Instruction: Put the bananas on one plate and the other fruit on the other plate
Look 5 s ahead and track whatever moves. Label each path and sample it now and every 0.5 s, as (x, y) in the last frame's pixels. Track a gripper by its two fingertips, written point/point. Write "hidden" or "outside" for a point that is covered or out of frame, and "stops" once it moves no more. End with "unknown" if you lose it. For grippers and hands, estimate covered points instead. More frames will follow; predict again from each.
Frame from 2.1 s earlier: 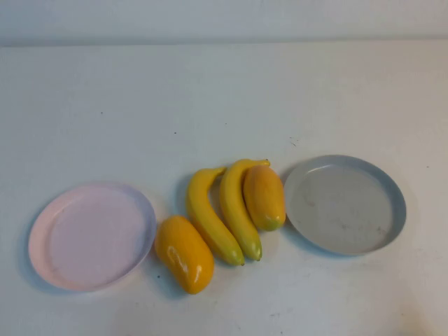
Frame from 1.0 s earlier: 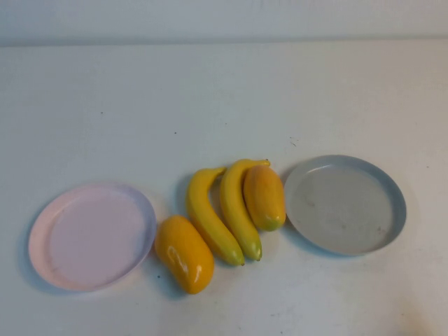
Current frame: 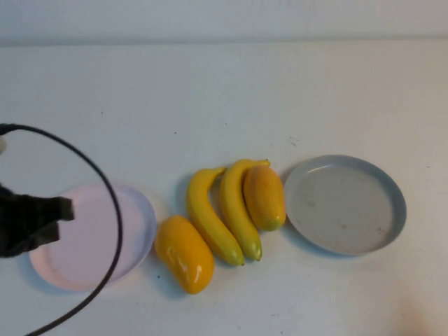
yellow mango: (184, 253) (184, 253) (184, 253) (184, 253) (186, 258) (190, 265) (160, 256) (83, 232) (69, 231) (69, 235) (69, 235)
robot's left gripper: (50, 233)/(50, 233) (173, 231)/(173, 231) (173, 231)/(174, 231) (157, 234)/(205, 233) (164, 254)/(213, 250) (168, 257)/(216, 256) (176, 240)/(216, 243) (65, 207)/(106, 214) (47, 213)/(94, 223) (118, 180)/(165, 192) (247, 175)/(290, 189)

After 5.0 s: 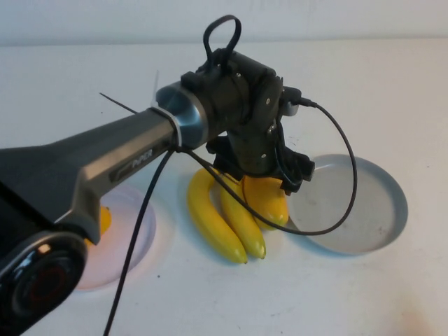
orange mango with green tip: (266, 197) (265, 197) (265, 197) (215, 213) (165, 230) (115, 246) (120, 245) stops
robot's left gripper: (247, 175)/(290, 189) (251, 183)/(293, 197) (256, 185)/(289, 196) (251, 164)/(286, 177) (149, 177)/(186, 192) (101, 224)/(137, 238) (101, 206)/(142, 222) (68, 211)/(69, 211) (39, 227)/(40, 227) outside outside

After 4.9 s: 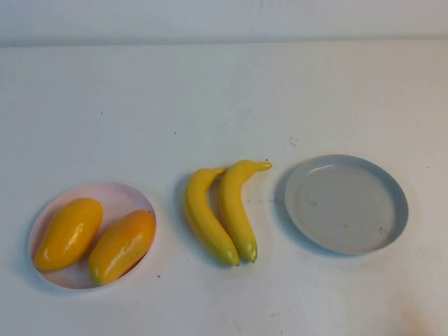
robot's right gripper: outside outside outside outside outside outside outside (436, 227)/(436, 227) (270, 220)/(273, 219) (228, 207)/(256, 202) (223, 215)/(250, 210)

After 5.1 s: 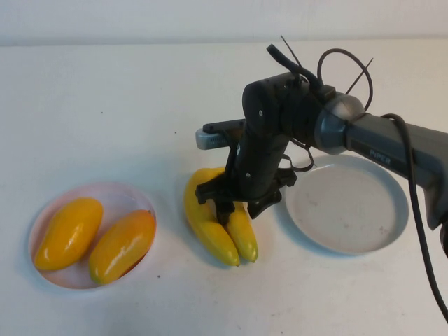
yellow banana: (206, 216) (206, 216) (206, 216) (206, 216) (206, 216) (206, 216) (214, 200) (305, 195) (330, 203) stops
yellow banana: (236, 208) (247, 191) (372, 191) (364, 207) stops
robot's right gripper: (222, 219)/(249, 214) (232, 205)/(252, 201) (355, 200)/(377, 200) (350, 216)/(378, 217) (260, 198)/(292, 188) (200, 247)/(226, 229) (207, 247)/(225, 236) (309, 215)/(331, 213) (309, 225)/(341, 226) (367, 229)/(373, 228) outside

